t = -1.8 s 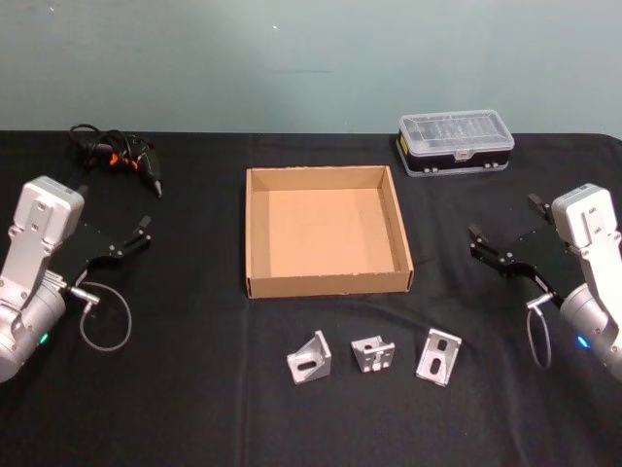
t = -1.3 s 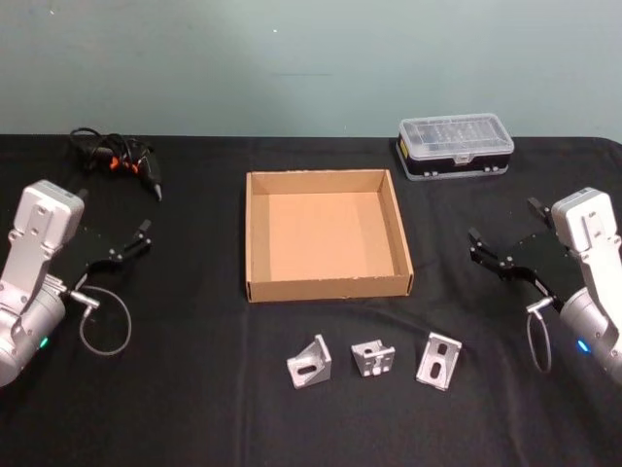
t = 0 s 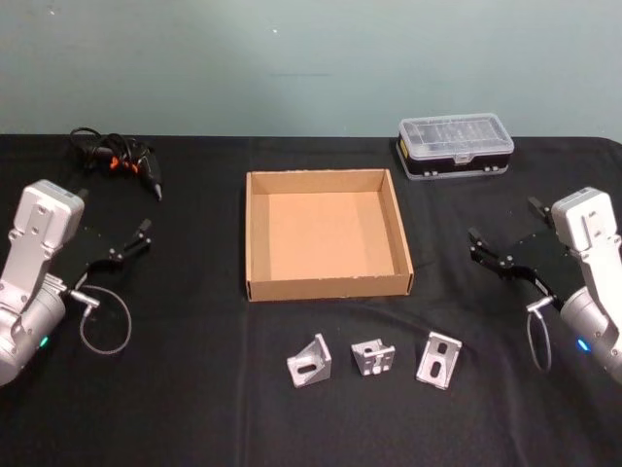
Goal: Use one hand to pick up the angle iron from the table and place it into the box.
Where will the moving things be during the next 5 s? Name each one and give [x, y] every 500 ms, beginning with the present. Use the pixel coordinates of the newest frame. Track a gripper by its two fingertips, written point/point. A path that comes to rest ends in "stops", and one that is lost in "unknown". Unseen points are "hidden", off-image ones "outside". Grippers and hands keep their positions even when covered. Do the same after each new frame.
silver angle bracket: [439, 358] [439, 358] [439, 358] [439, 358] [439, 358] [439, 358] [434, 364] [414, 320] [394, 276] [373, 232] [353, 204]
robot's right gripper: [475, 232]/[530, 202] [473, 254]/[527, 221] [451, 356]/[489, 308] [440, 379]/[473, 329] [432, 376]/[466, 328] [435, 370]/[463, 331] [443, 358]/[455, 342] [450, 353]/[453, 348] [438, 315]/[442, 310] [393, 222]/[397, 218] [371, 192]/[376, 189]

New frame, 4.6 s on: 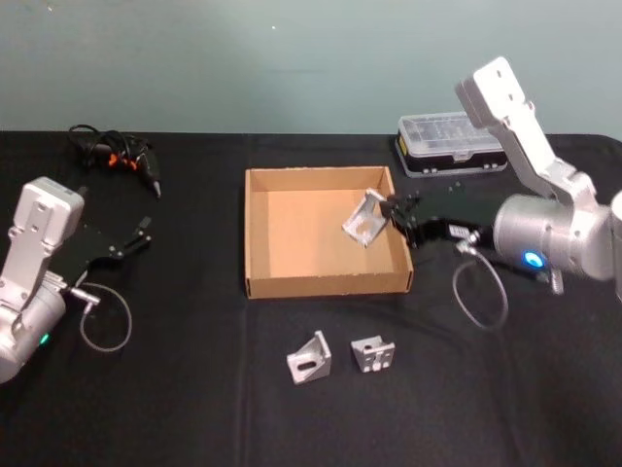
silver angle bracket: [366, 218] [350, 200] [352, 202] [356, 215] [359, 221] stops
robot's right gripper: [386, 207]/[391, 204] [366, 192]/[370, 189] [362, 191]/[367, 188] [365, 192]/[371, 189] [353, 197]/[379, 183] [344, 203]/[389, 178] [346, 204]/[391, 177] [368, 230]/[412, 199] [380, 303]/[419, 260] [379, 377]/[414, 327] [365, 374]/[407, 330]

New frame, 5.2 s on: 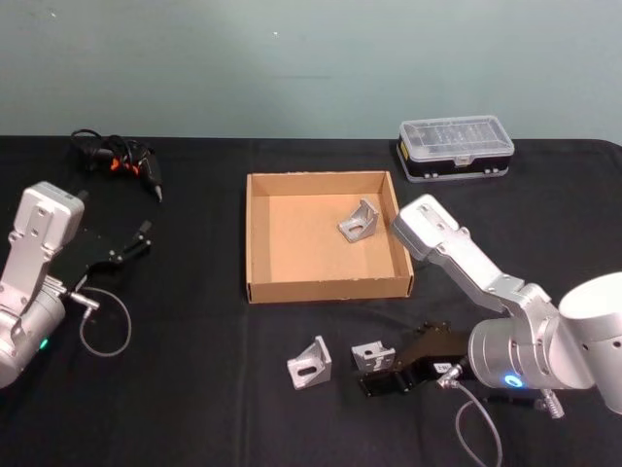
silver angle bracket: [373, 355] [373, 355] [373, 355] [368, 354] [364, 351] [360, 347] [344, 294] [321, 241] [312, 222] [322, 218] [328, 229]
robot's right gripper: [362, 376]/[405, 335] [354, 375]/[399, 338] [357, 373]/[397, 340] [366, 365]/[387, 348] [376, 358]/[381, 354] [376, 354]/[379, 351] [361, 295]/[365, 292] [337, 242]/[341, 240] [324, 224]/[327, 221] [332, 224]/[336, 222] [330, 224]/[338, 220]

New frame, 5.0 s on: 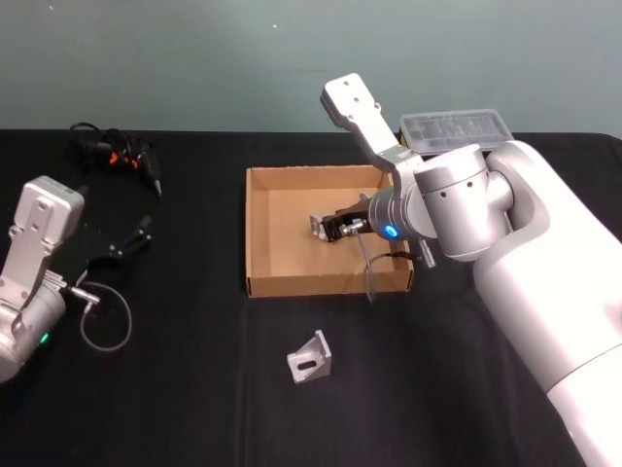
robot's right gripper: [330, 224]/[338, 220] [317, 231]/[347, 215] [308, 241]/[355, 213] [343, 303]/[388, 268] [331, 356]/[375, 314] [334, 353]/[378, 311] [336, 351]/[379, 309] [339, 331]/[383, 292] [316, 366]/[357, 319] [300, 375]/[342, 329] [295, 375]/[338, 332]

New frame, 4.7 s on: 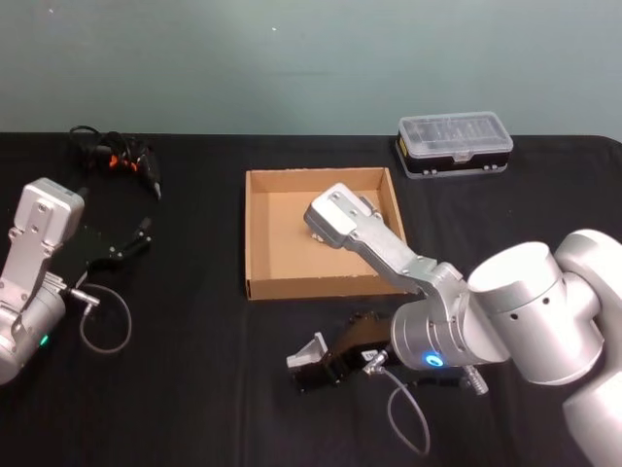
silver angle bracket: [310, 360] [310, 360] [310, 360] [304, 367] [302, 369] [301, 340] [300, 282] [298, 262] [296, 252] stops
robot's right gripper: [296, 376]/[338, 331] [296, 375]/[339, 332] [301, 368]/[331, 338] [313, 357]/[323, 347] [318, 353]/[321, 350] [318, 329]/[322, 326] [319, 267]/[322, 265] [321, 230]/[325, 227] [316, 230]/[318, 227] [310, 233]/[313, 230] [304, 236]/[317, 225]

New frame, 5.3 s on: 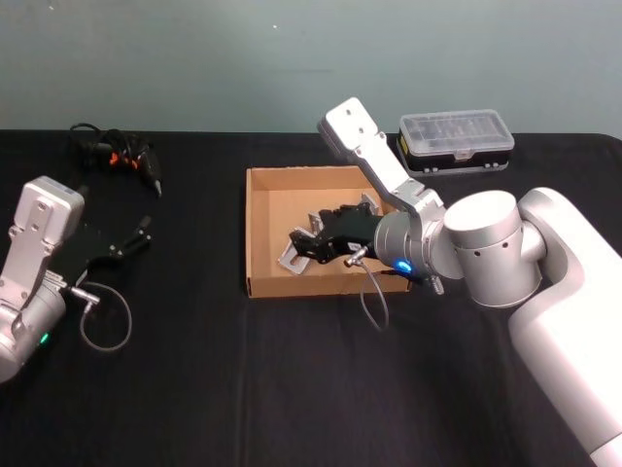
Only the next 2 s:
robot's right gripper: [297, 240]/[322, 220] [295, 248]/[338, 213] [340, 234]/[386, 200] [351, 226]/[403, 194] [349, 224]/[403, 192]

